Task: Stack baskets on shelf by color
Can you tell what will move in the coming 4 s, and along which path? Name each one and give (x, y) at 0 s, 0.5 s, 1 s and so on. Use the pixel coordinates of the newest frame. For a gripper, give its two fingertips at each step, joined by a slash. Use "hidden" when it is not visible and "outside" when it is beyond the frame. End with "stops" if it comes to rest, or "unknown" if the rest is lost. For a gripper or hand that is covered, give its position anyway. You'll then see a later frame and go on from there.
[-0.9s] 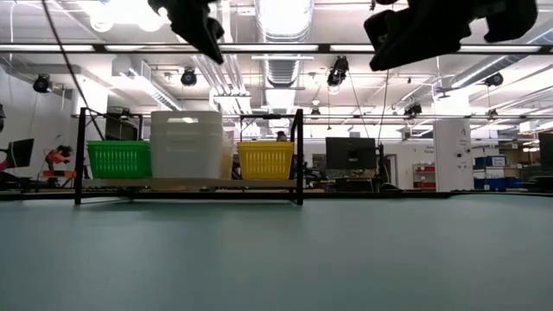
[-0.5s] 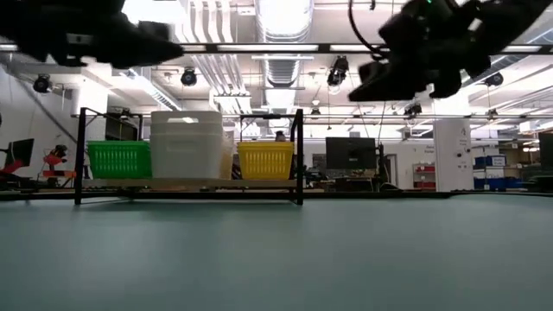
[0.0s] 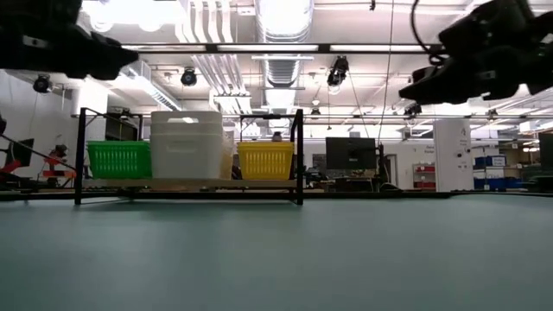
robot's left gripper: (135, 54)/(135, 54) (131, 63)/(131, 63) (133, 79)/(133, 79) (135, 88)/(135, 88) (135, 94)/(135, 94) stops
robot's right gripper: (400, 92)/(400, 92) (421, 78)/(421, 78) (433, 67)/(433, 67) (436, 67)/(436, 67) (472, 60)/(472, 60) (500, 52)/(500, 52) (500, 58)/(500, 58) stops

